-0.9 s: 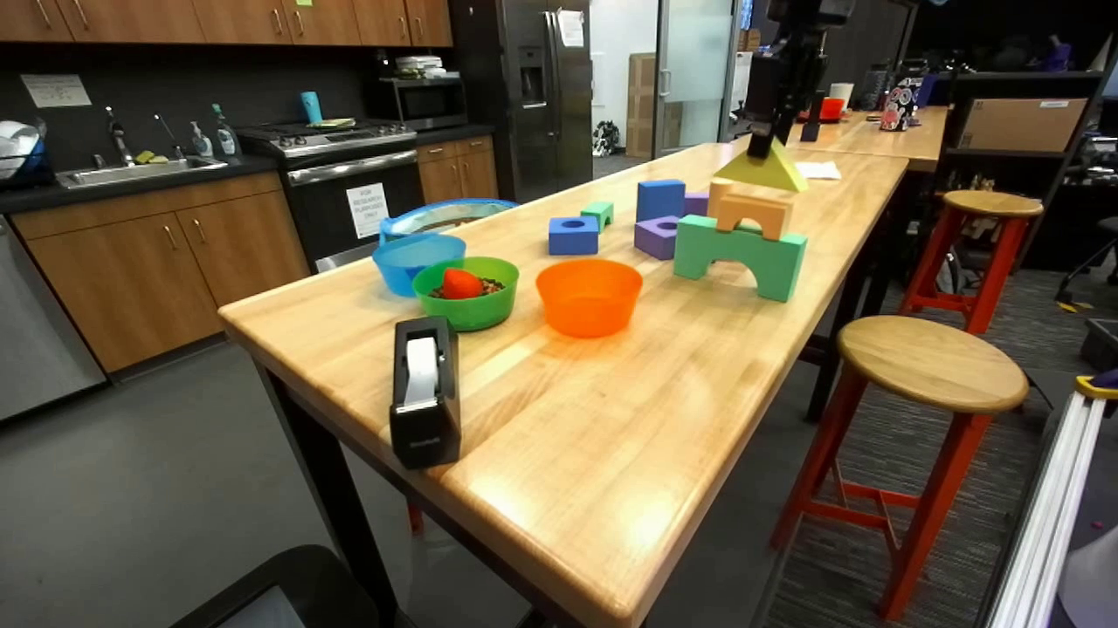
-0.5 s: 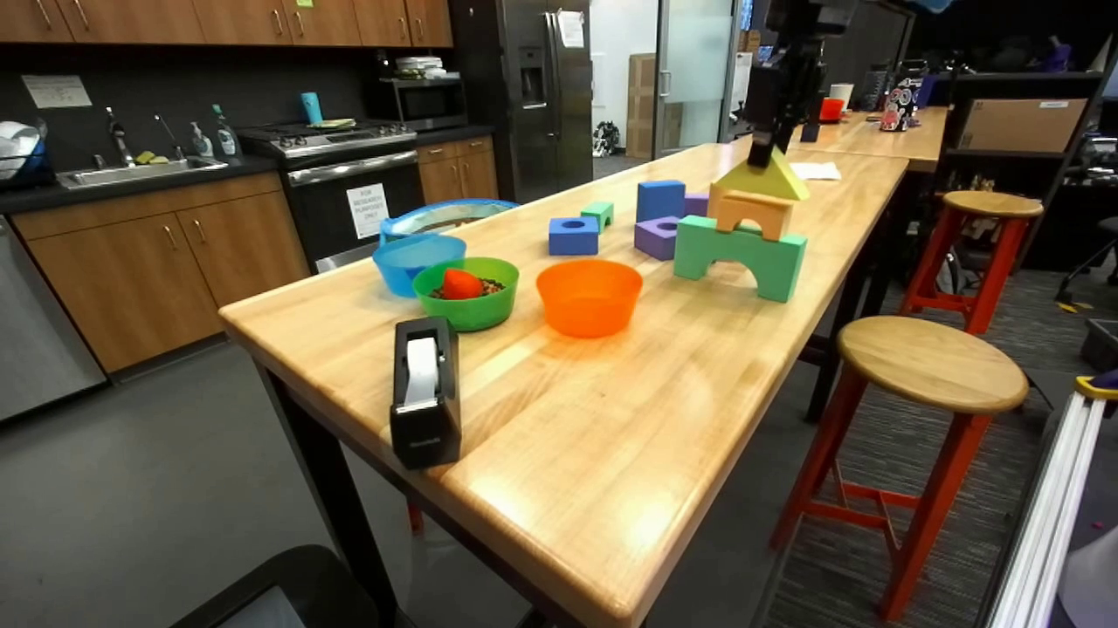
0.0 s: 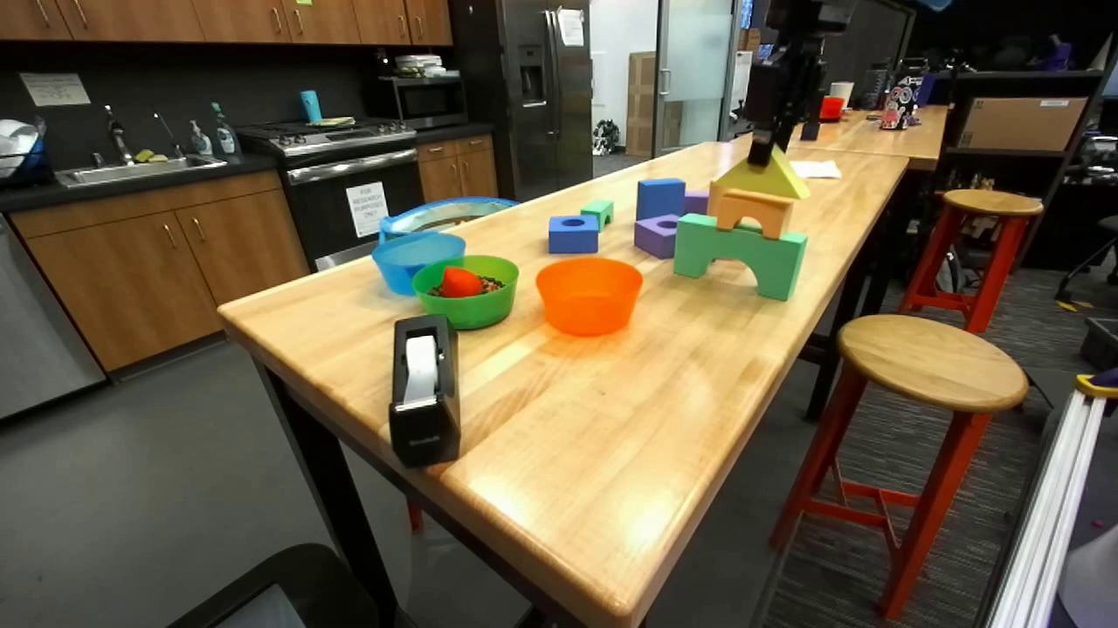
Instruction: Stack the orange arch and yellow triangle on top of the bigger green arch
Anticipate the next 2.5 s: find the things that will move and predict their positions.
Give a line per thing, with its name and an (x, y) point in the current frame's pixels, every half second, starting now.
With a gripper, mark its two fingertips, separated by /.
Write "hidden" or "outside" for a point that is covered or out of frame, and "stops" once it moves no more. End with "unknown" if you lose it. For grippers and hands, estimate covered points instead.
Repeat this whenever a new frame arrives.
gripper: (771, 163)/(757, 168) (774, 160)/(754, 168) (780, 145)/(749, 155) (789, 80)/(773, 90) (812, 52)/(837, 67) (827, 57)/(870, 81)

